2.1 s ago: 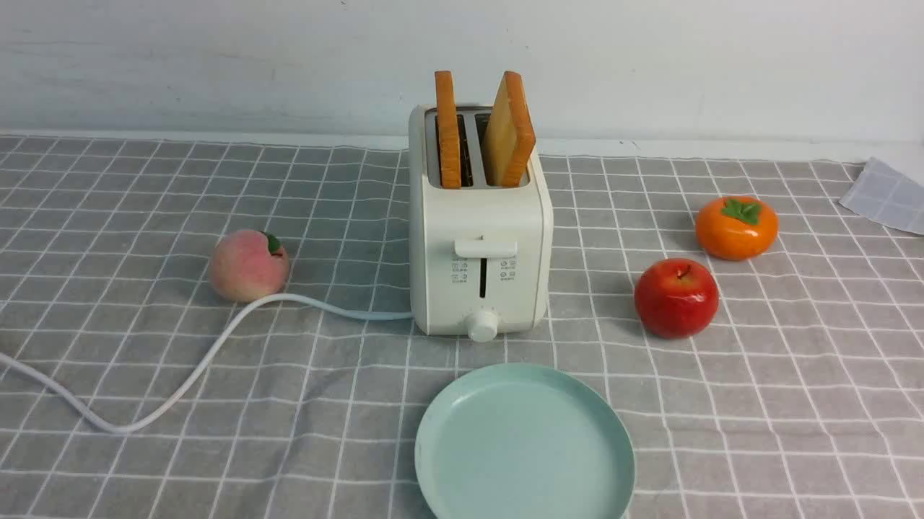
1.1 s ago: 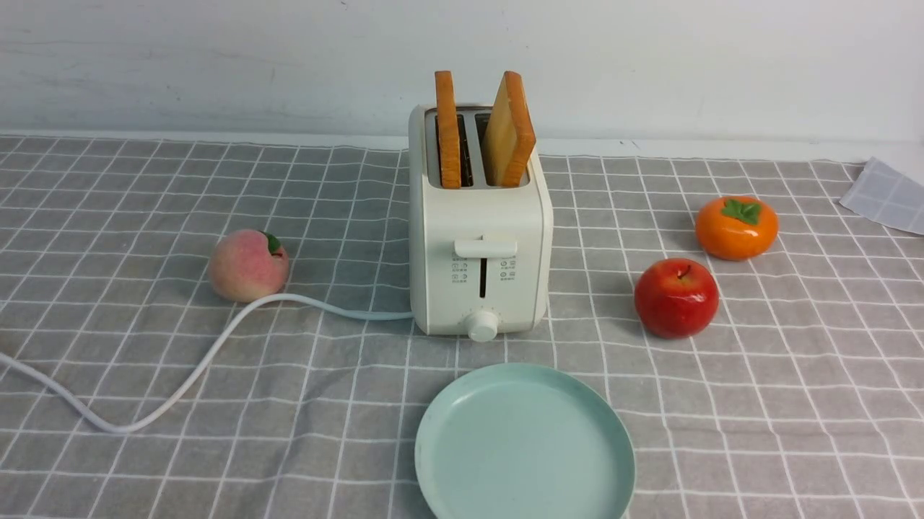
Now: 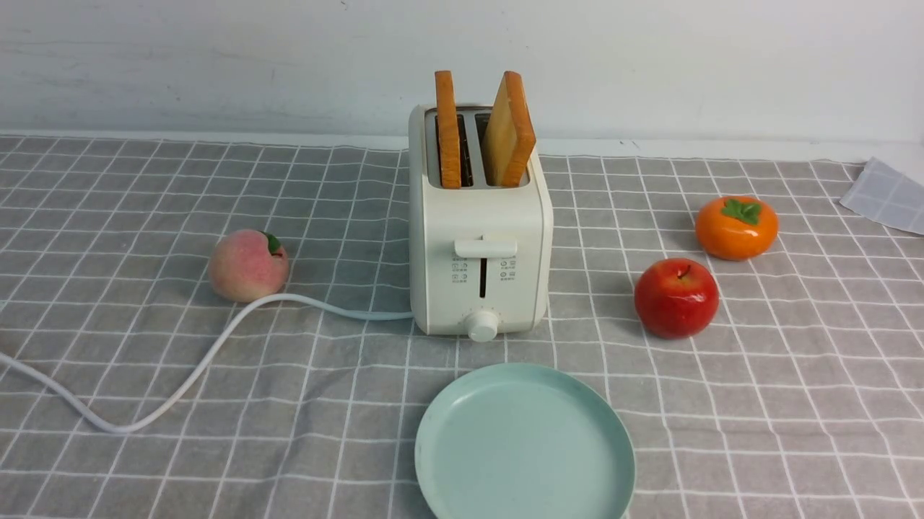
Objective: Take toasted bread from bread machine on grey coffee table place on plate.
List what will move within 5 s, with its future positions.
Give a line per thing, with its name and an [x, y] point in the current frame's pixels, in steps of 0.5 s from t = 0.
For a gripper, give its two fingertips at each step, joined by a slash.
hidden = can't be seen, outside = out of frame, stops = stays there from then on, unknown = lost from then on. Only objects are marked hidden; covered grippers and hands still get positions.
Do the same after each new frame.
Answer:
toast slice: [508, 136] [508, 136] [508, 136] [508, 136] [508, 136] [508, 136] [508, 136] [509, 124] [533, 124] [622, 242] [566, 353]
robot's left gripper: outside outside/[12, 469] outside outside [157, 293]/[192, 285] [297, 338]/[328, 341] [301, 369]/[333, 374] [301, 371]/[333, 376] [302, 372]/[334, 377] [303, 385]/[334, 391] [315, 388]/[346, 392]
robot's right gripper: outside outside outside outside outside [628, 179]/[654, 175] [524, 95]/[566, 99] [495, 132]/[522, 139] outside [720, 131]/[727, 134] [509, 360]/[519, 363]

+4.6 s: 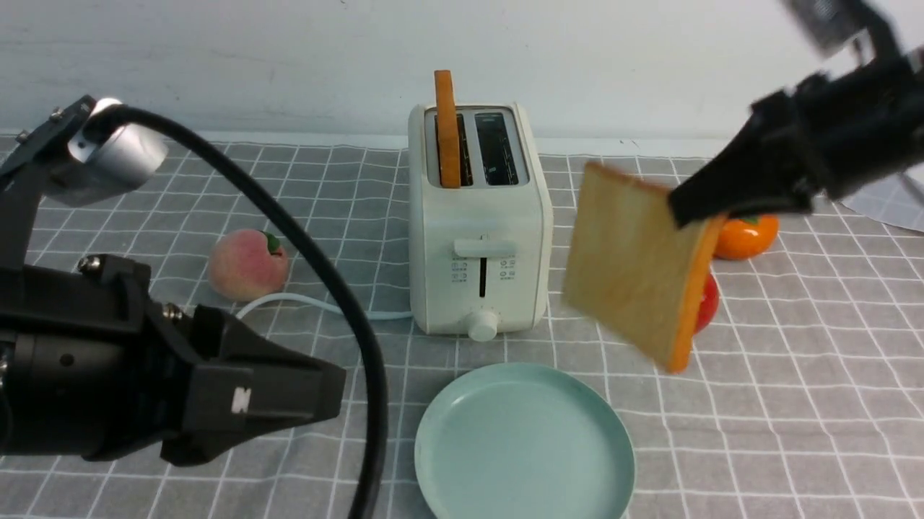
toast slice: [640, 265] [548, 375] [514, 436] [527, 450] stops
toast slice: [448, 134] [448, 134] [448, 134] [448, 134] [448, 134] [448, 134] [448, 134] [462, 165] [517, 283] [572, 401] [554, 432]
robot's left gripper: [305, 386]/[336, 392] [316, 393]/[347, 398] [329, 401]/[359, 404] [361, 144]/[398, 138] [397, 156]/[465, 158] [443, 113]/[503, 111] [414, 113]/[467, 112] [443, 111]/[455, 110] outside [550, 334]/[556, 335] [508, 380]/[526, 381]
robot's right gripper: [679, 197]/[686, 200] [505, 367]/[522, 372] [583, 249]/[629, 277] [772, 205]/[817, 192] outside outside outside outside outside outside outside

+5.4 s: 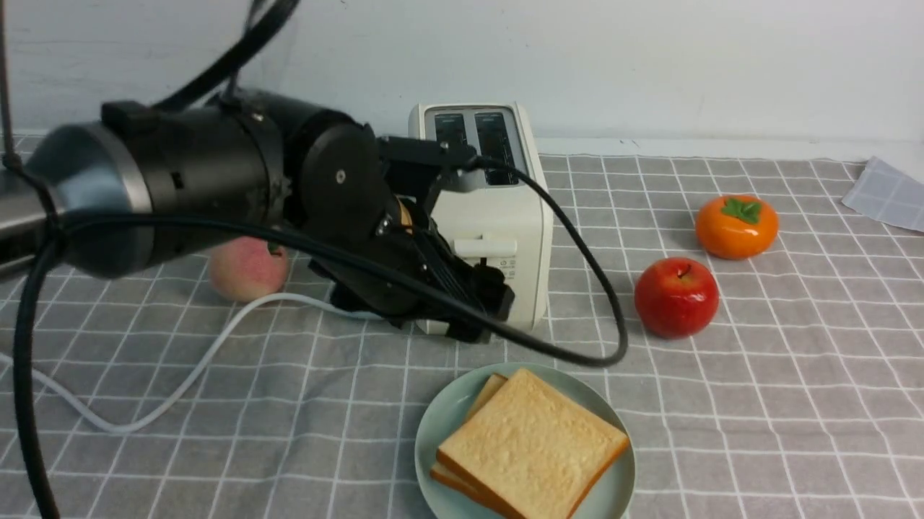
robot's left gripper: [408, 314]/[486, 334] [237, 283]/[246, 284] outside outside outside outside outside stops

